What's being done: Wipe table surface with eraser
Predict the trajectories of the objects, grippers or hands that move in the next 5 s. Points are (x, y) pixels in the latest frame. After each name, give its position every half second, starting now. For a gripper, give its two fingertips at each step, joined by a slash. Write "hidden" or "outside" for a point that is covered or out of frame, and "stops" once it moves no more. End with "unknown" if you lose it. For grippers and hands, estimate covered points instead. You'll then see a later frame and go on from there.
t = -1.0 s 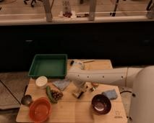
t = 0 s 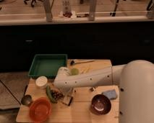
white and black eraser: (68, 101) (74, 102) (79, 99) (78, 95) stops
robot's right gripper: (69, 96)/(68, 96) (76, 98)/(74, 97) (81, 94)/(80, 93) (80, 90)/(79, 89) stops

